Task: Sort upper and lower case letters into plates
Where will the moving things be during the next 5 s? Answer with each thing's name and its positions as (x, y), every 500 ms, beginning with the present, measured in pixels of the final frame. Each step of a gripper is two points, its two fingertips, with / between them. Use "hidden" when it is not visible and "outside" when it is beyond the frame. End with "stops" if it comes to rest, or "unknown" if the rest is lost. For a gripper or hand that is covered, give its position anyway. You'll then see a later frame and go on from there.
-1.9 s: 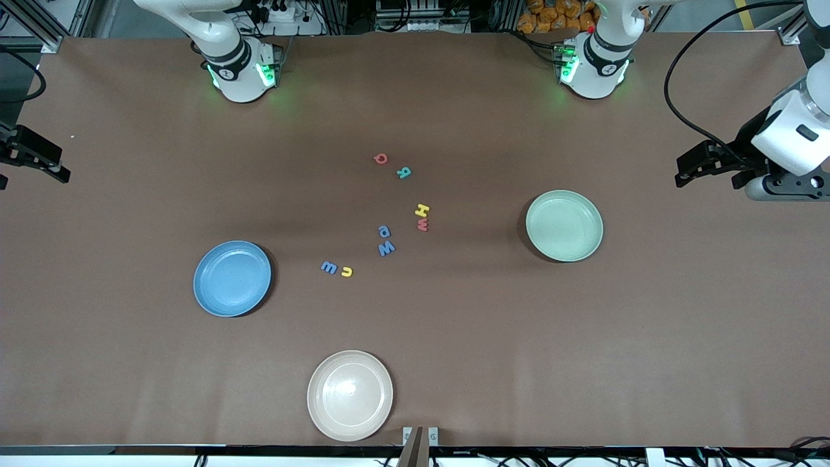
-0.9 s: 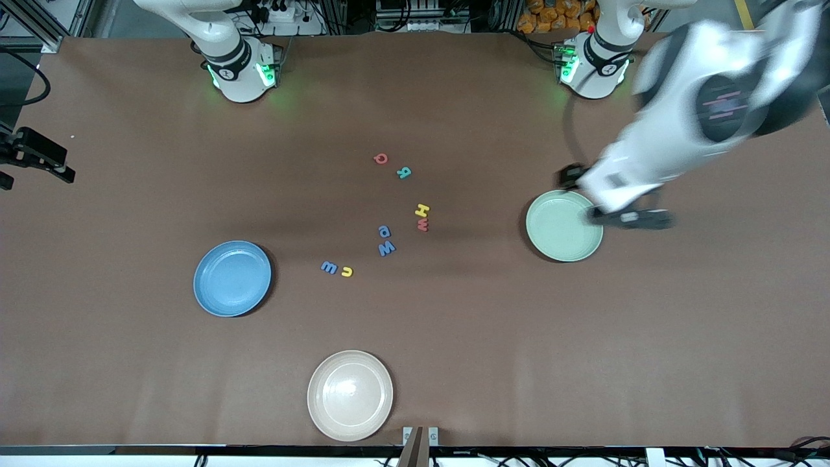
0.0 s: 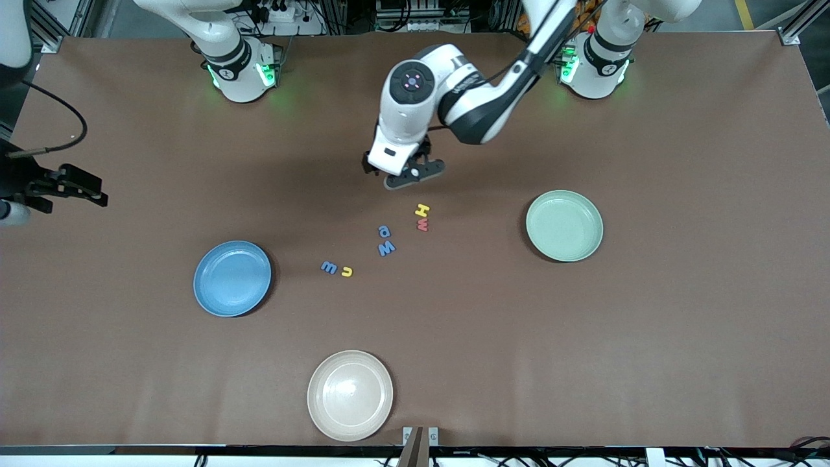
robot's left gripper: (376, 173)/(410, 161) (351, 159)/(379, 142) (367, 166)/(390, 147) (367, 164)/(389, 145) (368, 165)/(389, 148) (370, 164)/(386, 152) (373, 163)/(383, 155) (373, 166)/(383, 157) (373, 169)/(383, 161) (389, 175)/(399, 167) (439, 192)/(451, 185)
robot's right gripper: (55, 208)/(106, 202) (68, 219)/(116, 213) (74, 225)/(121, 219) (74, 225)/(121, 219) (74, 225)/(121, 219) (74, 225)/(121, 219) (74, 225)/(121, 219) (74, 225)/(121, 219) (74, 225)/(121, 219) (75, 225)/(122, 219) (128, 240)/(174, 229)

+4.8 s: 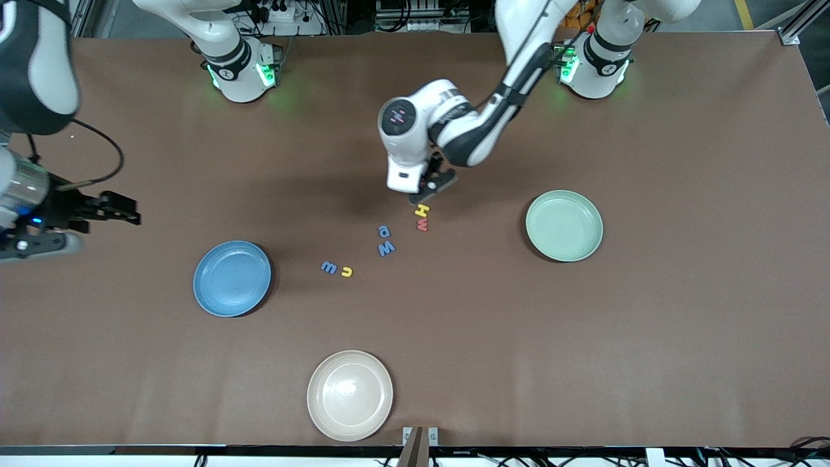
robot's left gripper: (415, 187)/(426, 180) (491, 207)/(504, 202) (545, 217)/(562, 214) (494, 202)/(526, 192) (485, 199)/(516, 188) (485, 199)/(516, 187) (477, 196)/(508, 184) (474, 204)/(505, 191) (469, 212)/(501, 200) (465, 211)/(496, 197) (401, 179)/(431, 164)
robot's right gripper: (93, 229)/(140, 221) (208, 259)/(250, 241) (327, 244)/(364, 233) (393, 215)/(428, 217) (402, 212)/(434, 217) (404, 218)/(435, 222) (407, 221)/(435, 225) (419, 223)/(428, 225) (403, 241)/(413, 242) (287, 283)/(298, 285) (197, 297)/(207, 299)

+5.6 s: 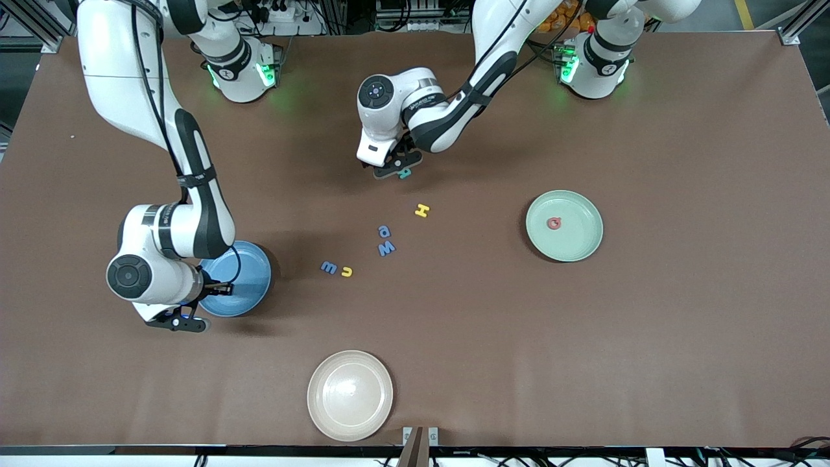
robot's left gripper: (374, 166)/(403, 154) (386, 183)/(415, 171) (391, 184)/(418, 173) (394, 183)/(417, 172) (396, 182)/(415, 172) (396, 179)/(413, 169) (398, 177)/(411, 170) (401, 175)/(412, 169) (420, 172)/(432, 166) (465, 189)/(478, 184) (520, 195)/(533, 193)
robot's right gripper: (207, 286)/(227, 289) (204, 288)/(240, 292) (228, 289)/(266, 289) (239, 283)/(277, 282) (234, 283)/(272, 281) (245, 289)/(281, 276) (266, 293)/(300, 275) (283, 289)/(315, 269) (306, 277)/(339, 260) (349, 252)/(382, 239) (358, 234)/(389, 222)

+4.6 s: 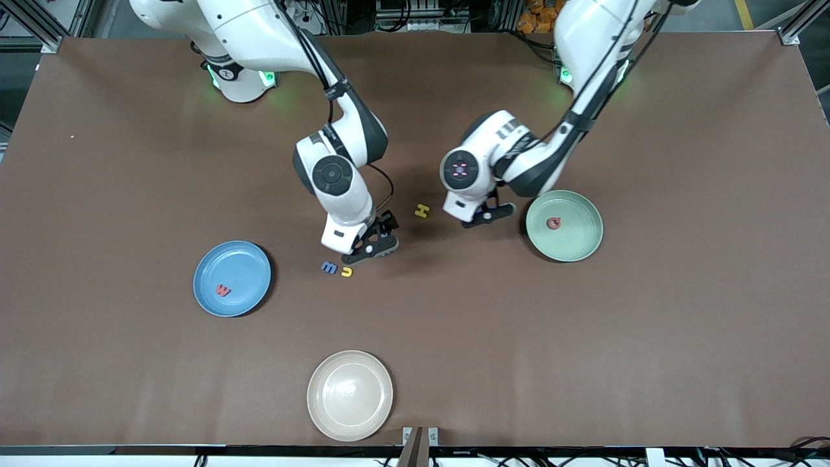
robot's left gripper: (478, 191)/(491, 187) (526, 200)/(540, 198) (539, 216)/(557, 218) (502, 205)/(537, 205) (469, 199)/(502, 190) (453, 204)/(486, 191) (430, 208)/(458, 189) (416, 216)/(433, 190) (419, 224)/(433, 198) (418, 223)/(429, 203) (418, 221)/(425, 208)
robot's right gripper: (354, 248)/(387, 234) (359, 233)/(391, 221) (363, 237)/(394, 227) (368, 233)/(399, 224) (375, 234)/(395, 227) (381, 235)/(391, 233) (343, 248)/(353, 246) (261, 270)/(271, 266) (242, 279)/(264, 267) (276, 289)/(302, 263) (328, 292)/(347, 263)

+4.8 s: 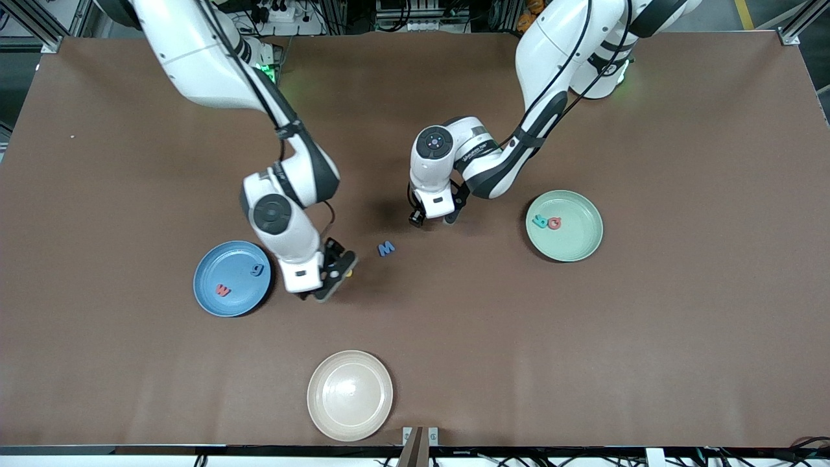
yellow letter u: (346, 271) hidden hidden hidden hidden hidden hidden hidden hidden (243, 294) hidden
robot's left gripper: (418, 223)/(428, 205) (419, 221)/(424, 211) (437, 231)/(443, 222) (479, 223)/(488, 215) (545, 205)/(556, 201) (557, 208)/(583, 205) (526, 204)/(559, 199) (464, 202)/(497, 193) (410, 200)/(443, 193) (398, 201)/(429, 213) (403, 208)/(427, 230)
robot's right gripper: (314, 292)/(336, 264) (332, 292)/(348, 261) (336, 289)/(351, 259) (337, 289)/(351, 259) (339, 286)/(351, 263) (342, 281)/(346, 272) (316, 286)/(322, 277) (240, 289)/(248, 281) (244, 298)/(266, 274) (291, 296)/(312, 267) (276, 303)/(298, 274)

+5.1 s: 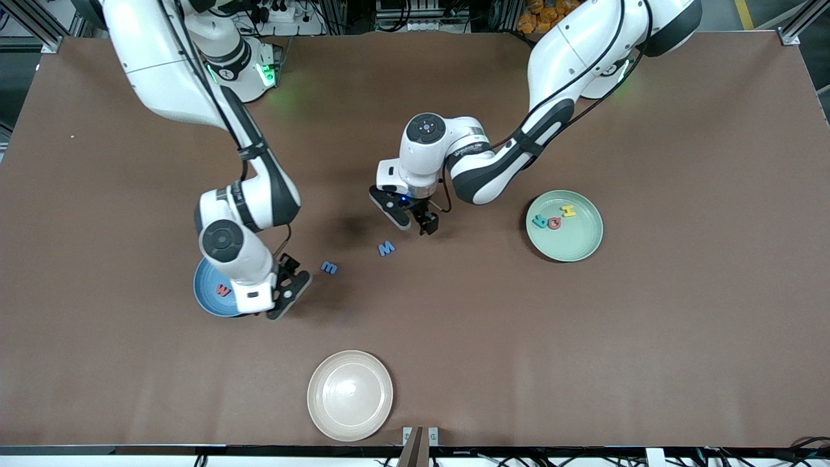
blue capital M: (385, 248) (385, 248) (385, 248) (385, 248) (385, 248) (388, 253) (456, 247) (524, 241) (584, 236) (592, 235) (583, 234)
robot's left gripper: (398, 209)/(420, 232) (387, 223)/(408, 247) (374, 233)/(394, 256) (377, 243)/(389, 257) (378, 246)/(386, 255) (382, 250)/(390, 259) (419, 245)/(429, 254) (499, 231)/(509, 240) (584, 234)/(594, 243) (589, 234)/(599, 243) (575, 227)/(591, 239)
robot's right gripper: (267, 305)/(291, 277) (219, 312)/(248, 287) (199, 311)/(230, 287) (192, 309)/(223, 286) (192, 310)/(223, 287) (201, 313)/(232, 288) (249, 310)/(275, 282) (300, 300)/(320, 269) (323, 289)/(338, 259) stops

